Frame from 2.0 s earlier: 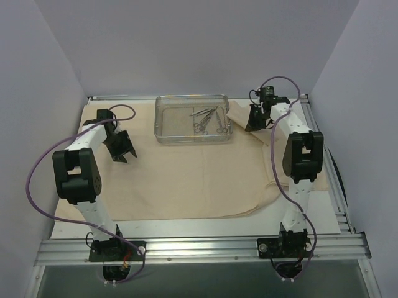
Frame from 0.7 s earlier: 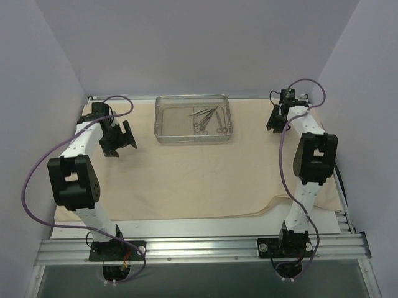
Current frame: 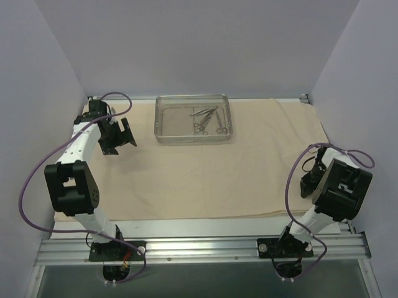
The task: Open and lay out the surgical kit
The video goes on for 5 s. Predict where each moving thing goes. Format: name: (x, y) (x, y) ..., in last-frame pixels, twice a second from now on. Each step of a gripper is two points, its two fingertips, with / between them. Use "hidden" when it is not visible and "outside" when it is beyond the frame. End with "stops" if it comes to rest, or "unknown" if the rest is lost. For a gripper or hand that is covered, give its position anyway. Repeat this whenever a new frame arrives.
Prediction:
robot's right gripper: (303, 196)/(304, 197) (304, 158)/(308, 160) (317, 192)/(319, 193) (314, 176)/(316, 177) (300, 116)/(301, 117) (290, 116)/(291, 117) (297, 122)/(299, 123) (304, 128)/(305, 129) (323, 170)/(324, 171) (332, 193)/(334, 194) (330, 176)/(332, 176)

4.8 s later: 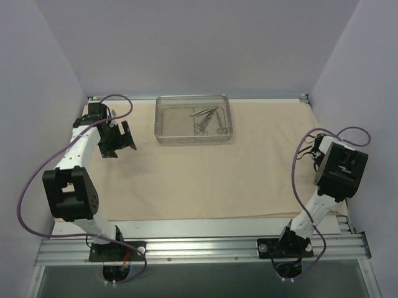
wire mesh tray: (193, 119) (193, 119) (193, 119) (193, 119) (193, 119) (193, 119) (194, 120) (198, 121) stops
steel scissors: (221, 124) (221, 124) (221, 124) (221, 124) (221, 124) (221, 124) (221, 124) (225, 125) stops
steel ring-handled forceps: (205, 122) (205, 122) (205, 122) (205, 122) (205, 122) (205, 122) (206, 122) (210, 124) stops
steel tweezers: (202, 112) (202, 112) (202, 112) (202, 112) (202, 112) (202, 112) (202, 112) (206, 114) stops
robot's left gripper: (118, 156)/(135, 148) (119, 156)/(136, 148) (120, 160)/(137, 153) (120, 161)/(137, 153) (119, 161)/(136, 154) (115, 162)/(133, 155) (114, 163)/(132, 156) (111, 164)/(129, 157) (105, 171)/(121, 161) (106, 173)/(106, 173) (93, 176)/(93, 176)
robot's right gripper: (333, 191)/(335, 192) (331, 180)/(333, 181) (325, 188)/(327, 187) (331, 208)/(333, 208) (317, 186)/(319, 186) (328, 209)/(330, 208) (314, 170)/(316, 170) (324, 183)/(327, 183) (310, 179)/(312, 178) (302, 167)/(304, 166) (298, 155)/(300, 155)

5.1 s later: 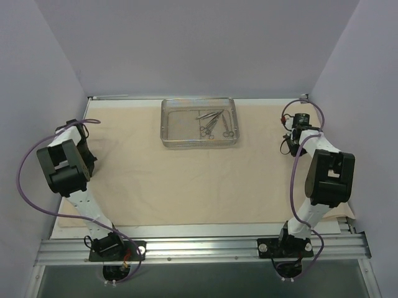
robot's left gripper: (91, 177)/(91, 177) (113, 147)/(113, 147) (109, 164)/(109, 164) (107, 165)/(107, 165) stops
robot's right gripper: (297, 156)/(299, 155) (292, 158)/(293, 158) (285, 159)/(286, 158) (285, 159)/(286, 159) (297, 165)/(298, 165) (327, 179)/(329, 178) (334, 205)/(337, 205) (337, 209)/(340, 209) (343, 200)/(346, 200) (339, 217)/(341, 217) (345, 201)/(348, 200)

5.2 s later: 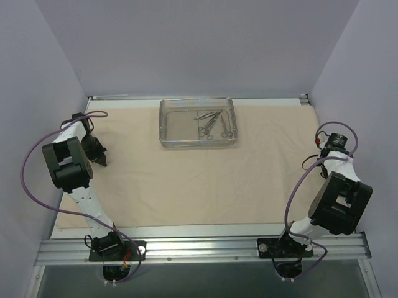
robot's left gripper: (106, 166)/(106, 166) (106, 166)/(106, 166) (105, 166)/(105, 166) (103, 162)/(103, 162) (102, 161)/(103, 161) (103, 160)/(103, 160) (103, 158)/(103, 158) (105, 163)/(105, 163) stops
robot's right gripper: (337, 182)/(339, 182) (293, 169)/(295, 168) (292, 165)/(294, 164) (288, 131)/(290, 130) (276, 136)/(278, 136) (283, 142)/(285, 142) (295, 131)/(297, 131) (296, 140)/(298, 140) (301, 141)/(303, 140) (301, 137)/(303, 137) (302, 144)/(304, 143)

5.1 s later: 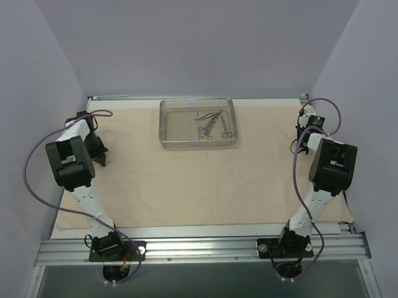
wire mesh tray: (198, 123) (198, 123) (198, 123) (198, 123) (198, 124) (197, 123) (204, 122) (228, 125) (251, 129) (250, 133) (249, 134)
steel scissors: (226, 127) (226, 127) (226, 127) (226, 127) (226, 128) (225, 128) (232, 129) (257, 134) (280, 139) (274, 148) (271, 151)
steel ring-handled forceps: (210, 125) (210, 125) (210, 125) (210, 125) (210, 126) (209, 126) (215, 126) (233, 129) (251, 132) (247, 136) (245, 138)
steel tweezers: (206, 115) (206, 115) (206, 115) (207, 116) (207, 116) (207, 116) (213, 116) (233, 118) (252, 121) (249, 124) (247, 125)
robot's left gripper: (104, 166)/(104, 166) (94, 158)/(103, 153) (100, 157)/(117, 148) (108, 154)/(125, 145) (112, 149)/(129, 140) (112, 147)/(129, 138) (112, 147)/(129, 138) (112, 147)/(129, 138) (112, 147)/(129, 139) (112, 151)/(129, 142) (128, 143)/(144, 136)
robot's right gripper: (302, 143)/(304, 143) (303, 142)/(305, 142) (264, 115)/(278, 116) (244, 108)/(265, 112) (229, 117)/(242, 119) (228, 125)/(234, 126) (229, 126)/(233, 126) (241, 123)/(245, 124) (286, 135)/(291, 137) (298, 135)/(300, 136) (288, 125)/(299, 133)

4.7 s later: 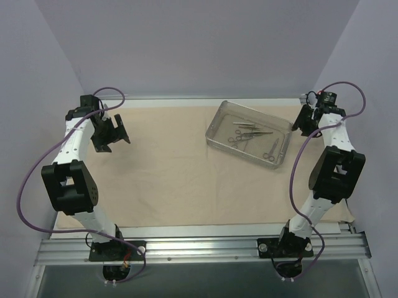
wire mesh tray: (249, 134) (249, 134) (248, 134) (248, 134) (250, 137) (271, 152) (275, 153) stops
steel scissors: (271, 151) (271, 151) (270, 151) (270, 152) (272, 155) (291, 172) (295, 173) stops
steel ring-handled forceps: (245, 138) (245, 138) (244, 138) (244, 139) (246, 141) (265, 156) (270, 156) stops
steel tweezers: (247, 125) (246, 125) (246, 125) (246, 126) (249, 128) (269, 142) (275, 142) stops
robot's left gripper: (112, 151)/(129, 142) (157, 133)/(173, 129) (193, 118)/(208, 119) (208, 131)/(213, 132) (211, 132)/(211, 132) (230, 143)/(231, 143) (222, 140)/(236, 143) (158, 123)/(172, 119) (159, 131)/(171, 125) (156, 127)/(170, 123) (158, 127)/(169, 124)
robot's right gripper: (293, 130)/(302, 134) (287, 129)/(299, 136) (278, 138)/(287, 142) (282, 141)/(286, 143) (287, 146)/(291, 147) (310, 165)/(314, 168) (320, 151)/(333, 160) (296, 149)/(302, 153) (290, 169)/(298, 175) (295, 171)/(302, 176) (295, 172)/(298, 173)

